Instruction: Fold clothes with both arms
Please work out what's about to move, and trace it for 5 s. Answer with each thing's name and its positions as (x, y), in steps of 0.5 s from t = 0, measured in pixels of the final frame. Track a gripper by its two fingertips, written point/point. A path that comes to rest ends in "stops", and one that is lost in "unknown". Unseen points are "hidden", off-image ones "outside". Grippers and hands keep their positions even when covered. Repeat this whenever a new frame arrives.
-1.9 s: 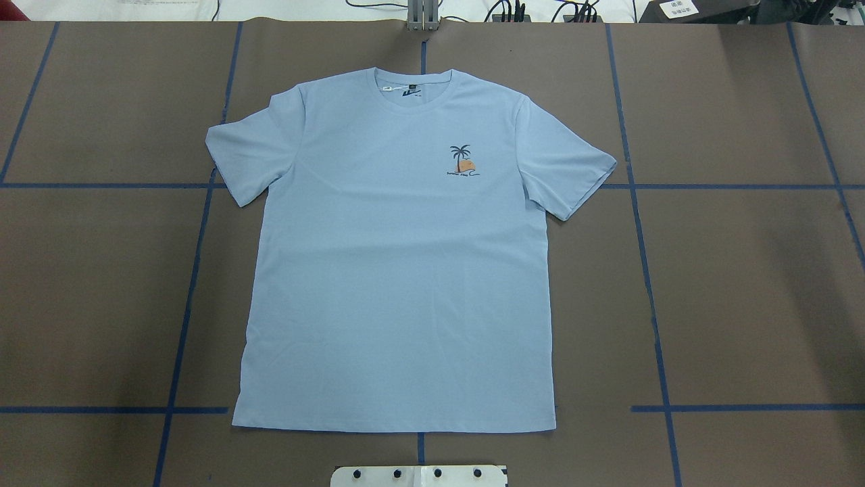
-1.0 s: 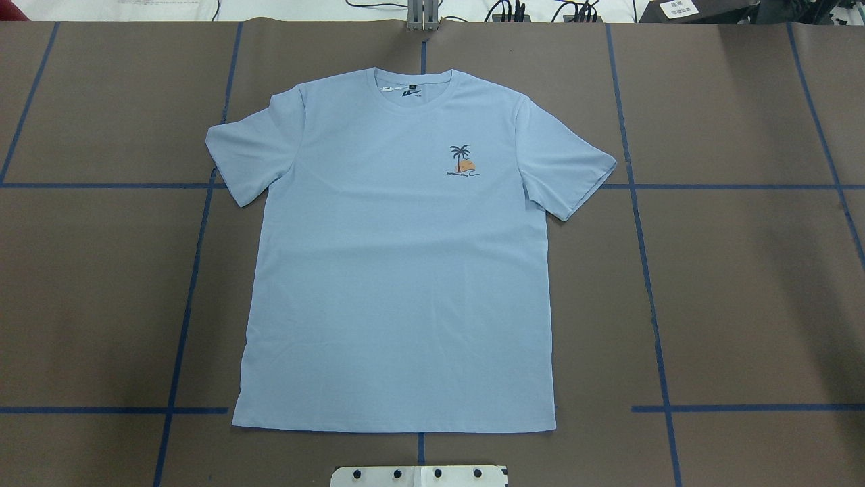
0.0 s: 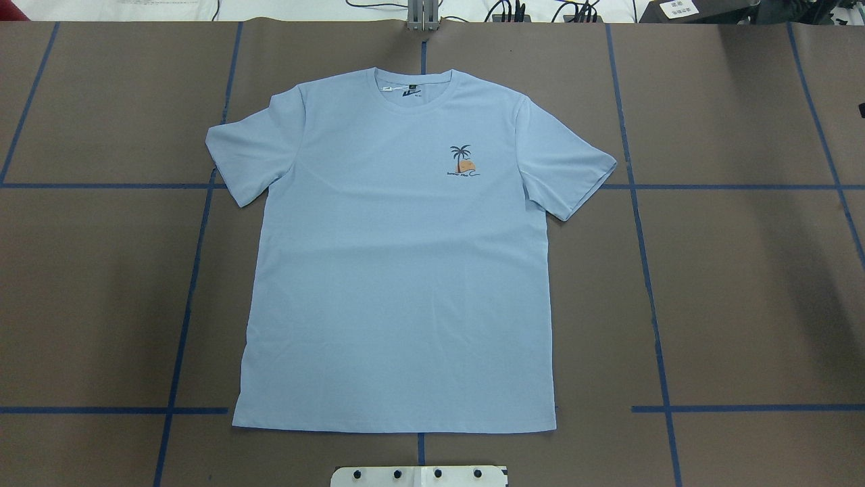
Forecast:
robot's right gripper: (822, 104)/outside (659, 111)/(703, 109) (602, 144)/(637, 141) (594, 159)/(622, 156) (597, 163)/(615, 161) (595, 150)/(595, 150) (532, 139)/(533, 139) (482, 140)/(483, 140) (469, 136)/(470, 136) (453, 126)/(470, 128) (483, 76)/(534, 75)

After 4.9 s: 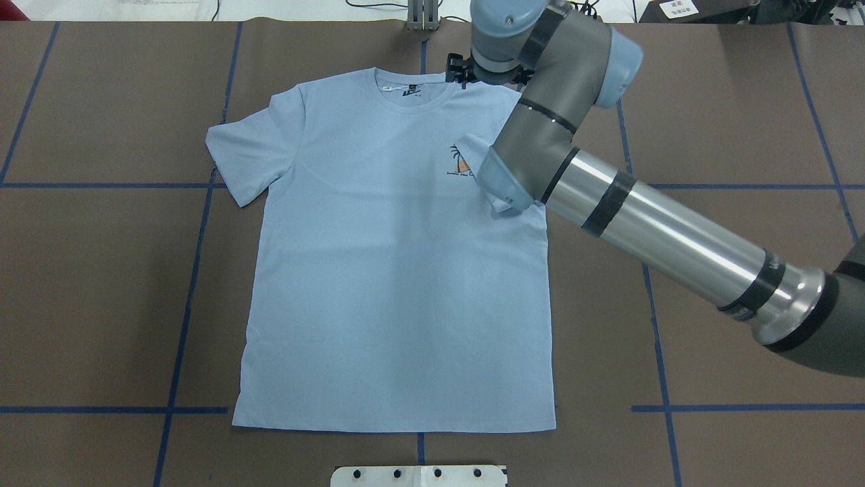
robot's left gripper: outside outside/(25, 77) (75, 71)/(119, 82) (161, 107)/(190, 107) (192, 127)/(219, 127) (201, 134)/(226, 135) (204, 138)/(224, 139) (220, 135)/(221, 135) (249, 126)/(250, 126) (311, 139)/(312, 139) (330, 144)/(331, 144)
robot's right gripper: (468, 88)/(513, 89) (587, 53)/(638, 45) (725, 47)/(774, 35) (764, 59)/(813, 48) stops

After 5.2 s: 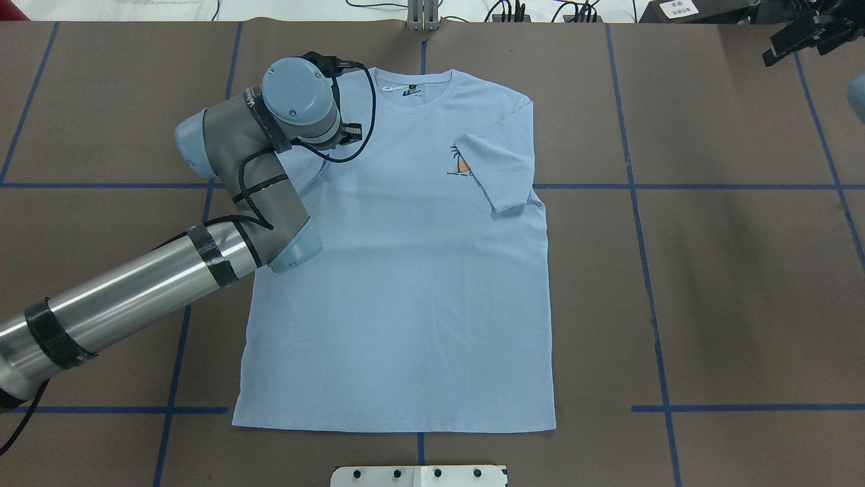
robot's left gripper: (331, 144)/(332, 144) (323, 142)/(350, 142) (287, 158)/(338, 160) (252, 216)/(304, 215) (234, 304)/(286, 296) (227, 379)/(268, 369) (224, 402)/(263, 393) (230, 408)/(262, 401) (237, 415)/(262, 410) (254, 412)/(255, 412) (264, 411)/(264, 411)
robot's right gripper: (766, 61)/(815, 51) (747, 65)/(797, 57) (655, 121)/(709, 123) (595, 234)/(650, 251) (558, 338)/(610, 365) (549, 363)/(600, 390) (549, 366)/(600, 392) (549, 366)/(600, 392) (550, 367)/(601, 393) (549, 383)/(598, 406) (560, 416)/(597, 438)

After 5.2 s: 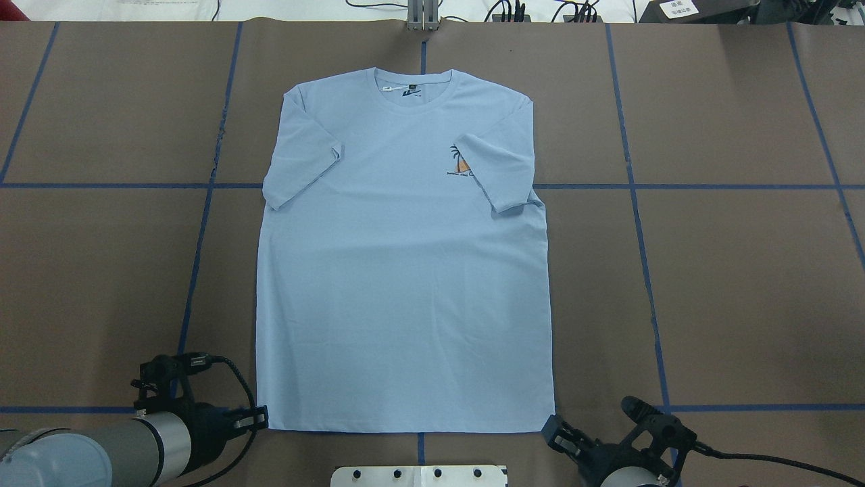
light blue t-shirt: (407, 254) (407, 254) (407, 254) (407, 254) (407, 254) (408, 258) (418, 293) (414, 320) (412, 272) (409, 243) (406, 233)
robot's left gripper: (266, 411)/(266, 411) (267, 411)/(268, 411) (270, 411)/(270, 410) (271, 410)/(272, 410) (272, 411)/(273, 411) (274, 410)/(274, 410) (262, 434)/(262, 434) (236, 430)/(237, 430) (241, 335)/(242, 335) (258, 206)/(259, 206) (262, 148)/(263, 148)
robot's right gripper: (552, 423)/(590, 445) (538, 421)/(574, 442) (543, 415)/(577, 435) (540, 417)/(568, 433) (547, 423)/(557, 429) (553, 413)/(553, 414) (597, 422)/(597, 422) (610, 401)/(610, 401) (580, 313)/(581, 313) (552, 214)/(552, 215) (529, 164)/(529, 164)

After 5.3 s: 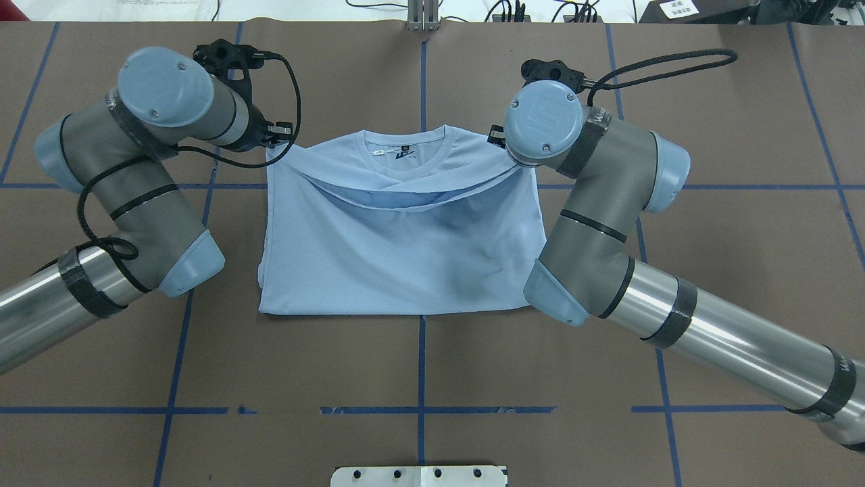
robot's left gripper: (270, 142)/(271, 142) (268, 140)/(269, 141) (254, 136)/(277, 138) (227, 128)/(276, 136) (222, 123)/(272, 132) (229, 129)/(278, 137) (234, 190)/(282, 190) (251, 283)/(282, 280) (257, 304)/(280, 302) (264, 304)/(275, 302) (256, 307)/(269, 305)
robot's right gripper: (525, 153)/(526, 153) (525, 149)/(525, 149) (517, 145)/(548, 145) (516, 138)/(566, 131) (515, 135)/(565, 127) (499, 140)/(551, 137) (527, 159)/(580, 165) (543, 165)/(597, 172) stops

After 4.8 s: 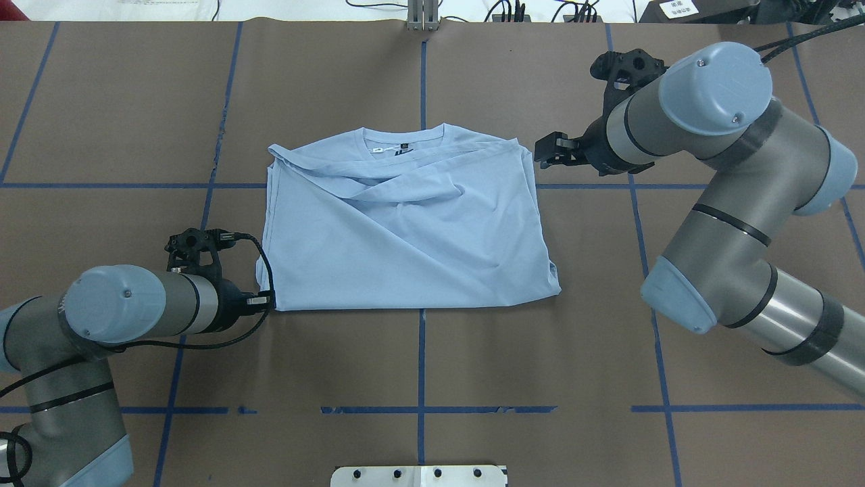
light blue t-shirt: (404, 225) (404, 225) (404, 225) (399, 221) (377, 209) (347, 192) (316, 165) stops
robot's left gripper: (258, 306)/(270, 304) (259, 307)/(271, 305) (263, 308)/(272, 307) (259, 294)/(259, 293) (207, 216)/(207, 216) (198, 107)/(198, 107) (189, 68)/(195, 69) (168, 77)/(204, 83) (162, 76)/(208, 84) stops
robot's right gripper: (544, 164)/(597, 170) (544, 164)/(597, 171) (545, 164)/(598, 171) (544, 165)/(598, 171) (543, 164)/(597, 170) (543, 162)/(596, 169) (524, 157)/(577, 167) (445, 151)/(489, 171) (410, 175)/(452, 192) (412, 193)/(449, 205) (413, 201)/(442, 210)

